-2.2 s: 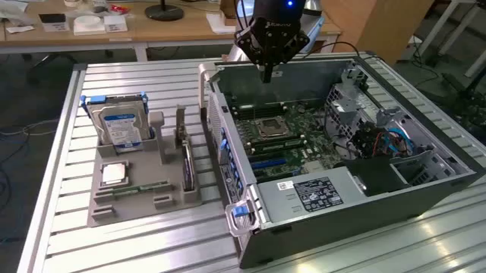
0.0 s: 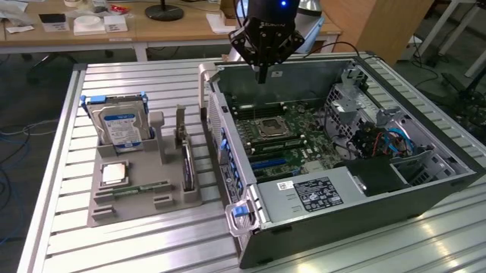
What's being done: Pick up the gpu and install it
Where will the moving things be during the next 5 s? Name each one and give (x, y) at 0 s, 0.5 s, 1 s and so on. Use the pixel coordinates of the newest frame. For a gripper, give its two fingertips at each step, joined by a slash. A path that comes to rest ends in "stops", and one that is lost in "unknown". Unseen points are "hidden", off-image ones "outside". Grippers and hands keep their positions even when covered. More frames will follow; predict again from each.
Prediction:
gripper: (259, 81)/(259, 81) (257, 81)/(256, 81) (254, 81)/(253, 81) (250, 82)/(249, 82) (245, 82)/(245, 82) (241, 82)/(240, 82) (237, 83)/(236, 83) (231, 83)/(231, 83) (227, 84)/(226, 84) (223, 84)/(223, 84) (219, 84)/(219, 84)

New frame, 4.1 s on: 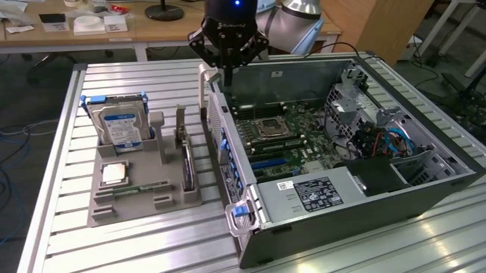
gripper: (226, 84)/(226, 84) (222, 84)/(222, 84) (218, 84)/(218, 84) (214, 85)/(214, 85) (209, 85)/(208, 85) (203, 86)/(203, 86) (195, 87)/(194, 87) (186, 88)/(186, 88) (185, 88)/(185, 88) (185, 89)/(185, 89) (186, 92)/(186, 92)

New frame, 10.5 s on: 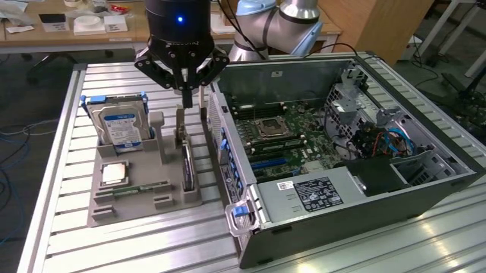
gripper: (187, 105)/(187, 105) (187, 105)/(187, 105) (184, 106)/(183, 106) (181, 106)/(181, 106) (181, 106)/(180, 106) (181, 106)/(180, 106) (182, 106)/(179, 106) (188, 106)/(173, 107) (193, 105)/(168, 106) stops

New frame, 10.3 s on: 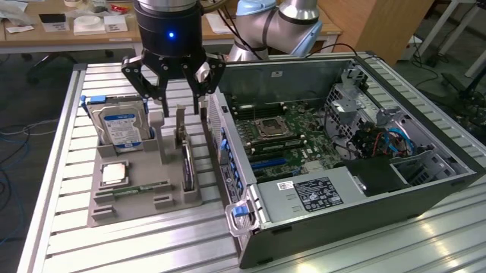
gripper: (194, 112)/(168, 114) (194, 113)/(168, 115) (194, 114)/(168, 116) (195, 114)/(168, 116) (195, 114)/(168, 116) (195, 115)/(168, 117) (195, 117)/(169, 120) (195, 120)/(169, 122) (195, 122)/(169, 124) stops

